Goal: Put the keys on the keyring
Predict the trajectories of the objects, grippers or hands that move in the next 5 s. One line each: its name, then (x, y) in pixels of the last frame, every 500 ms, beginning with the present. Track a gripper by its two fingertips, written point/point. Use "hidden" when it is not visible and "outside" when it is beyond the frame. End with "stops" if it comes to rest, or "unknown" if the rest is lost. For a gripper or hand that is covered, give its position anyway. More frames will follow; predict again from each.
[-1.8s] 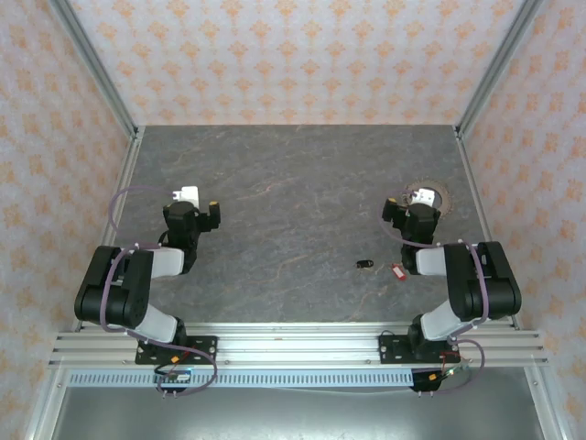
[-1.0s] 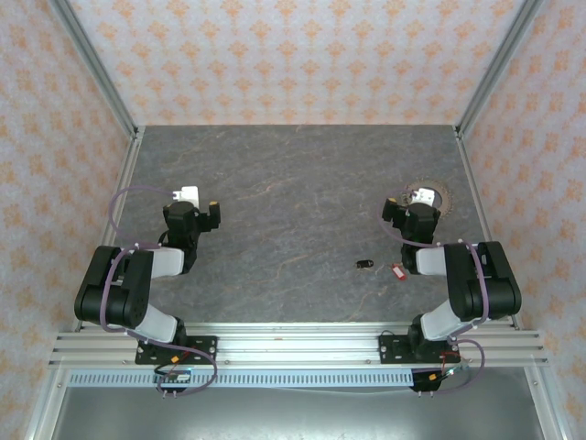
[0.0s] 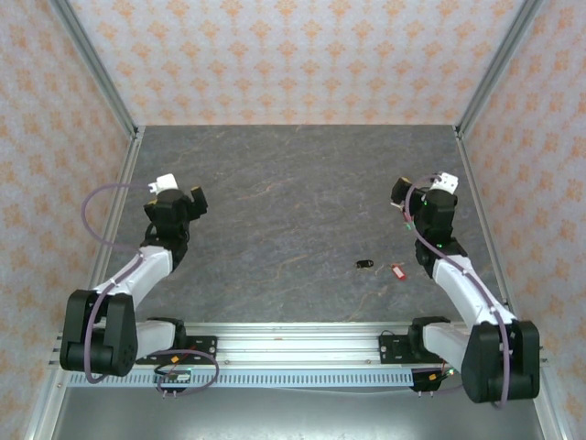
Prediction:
metal keyring disc with tagged keys: (428, 200) (428, 200) (425, 199) (417, 197) (387, 194) (355, 205) (323, 216) (297, 225) (295, 227) (293, 229) (291, 230)
robot's left gripper: (160, 201)/(192, 191) (164, 209)/(191, 189) (187, 232)/(213, 214) (187, 224)/(216, 211) (196, 228)/(223, 214) (196, 237)/(222, 223) (209, 242)/(234, 228) (224, 245)/(251, 234) (223, 243)/(250, 232) (230, 242)/(251, 233) (260, 235)/(275, 229)
robot's right gripper: (405, 181)/(436, 193) (398, 204)/(419, 220) (408, 170)/(427, 185) (400, 176)/(415, 188) (350, 179)/(368, 186) (298, 198)/(314, 205) (300, 197)/(318, 203) (317, 200)/(332, 207) (310, 230)/(321, 234) (315, 233)/(329, 238) (311, 218)/(319, 223)

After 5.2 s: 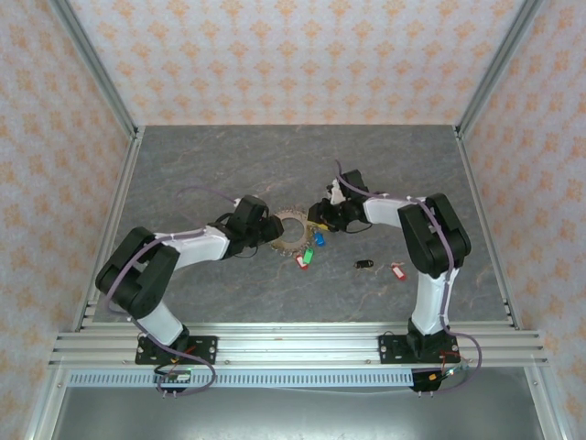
metal keyring disc with tagged keys: (291, 230) (296, 227) (300, 226) (299, 198) (310, 200) (312, 200) (307, 201) (302, 203) (302, 202) (289, 207) (276, 212)
robot's left gripper: (267, 231)/(279, 227) (276, 229)/(281, 227) (254, 234)/(271, 225) (241, 225)/(263, 212) (254, 229)/(276, 217) (270, 226)/(290, 215) (288, 221)/(302, 213) (297, 215)/(303, 211) (299, 209)/(301, 207) (291, 213)/(293, 212) (268, 215)/(270, 214)
robot's right gripper: (307, 220)/(315, 224) (306, 221)/(310, 224) (315, 222)/(316, 223) (315, 198)/(316, 200) (326, 201)/(327, 203) (327, 202)/(328, 203) (322, 203)/(323, 205) (316, 206)/(317, 208) (317, 206)/(318, 207) (324, 203)/(335, 213) (325, 199)/(339, 194)

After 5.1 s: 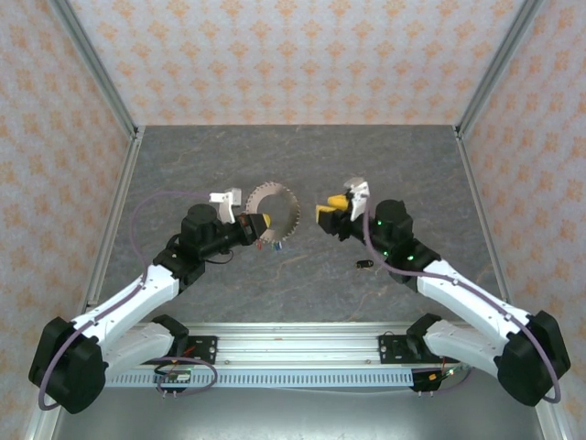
robot's right gripper: (317, 207)/(329, 200) (288, 246)/(293, 236) (294, 241)/(299, 231) (294, 238)/(301, 227) (295, 238)/(302, 226) (294, 241)/(301, 228) stops

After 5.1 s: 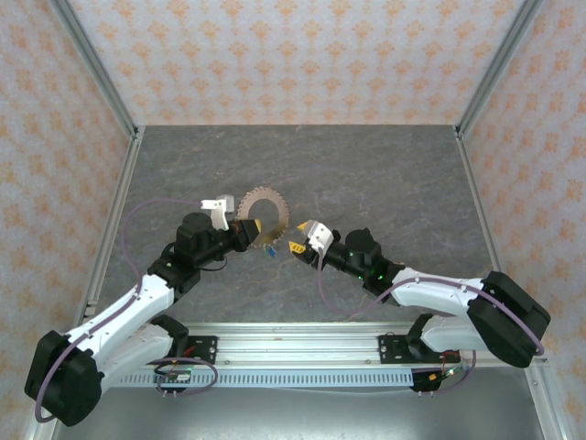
robot's right gripper: (291, 241)/(299, 228) (291, 243)/(299, 230) (290, 243)/(297, 230) (284, 251)/(288, 240) (276, 257)/(279, 247) (285, 258)/(288, 248) (272, 252)/(276, 242) (289, 260)/(292, 251) (288, 258)/(291, 249) (297, 253)/(301, 244) (297, 255)/(299, 248)

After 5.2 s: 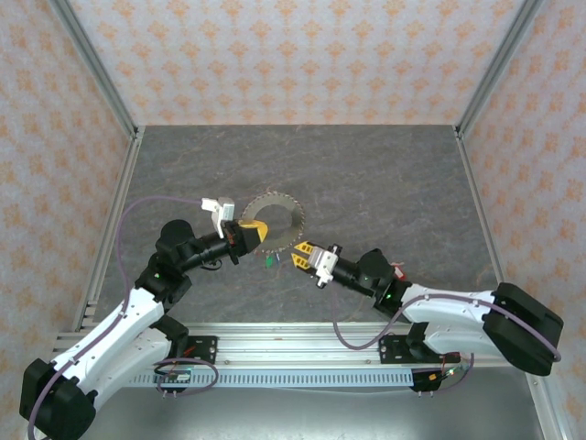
robot's right gripper: (293, 253)/(296, 247) (290, 246)/(291, 244) (294, 253)/(297, 247) (282, 255)/(284, 249) (289, 249)/(290, 248) (292, 254)/(295, 247) (300, 244)/(304, 238) (304, 242)/(309, 236) (303, 245)/(307, 237) stops

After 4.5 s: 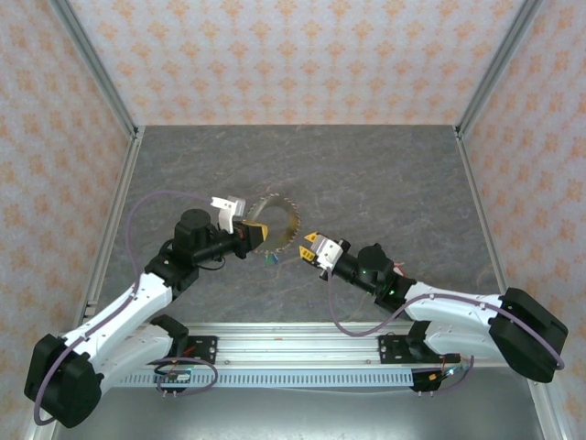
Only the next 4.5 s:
robot's right gripper: (302, 246)/(306, 238) (301, 246)/(306, 239) (305, 241)/(310, 234) (300, 248)/(305, 240) (298, 250)/(301, 243) (300, 244)/(304, 237) (292, 257)/(295, 250) (287, 253)/(289, 248) (291, 255)/(293, 250) (288, 259)/(290, 253)

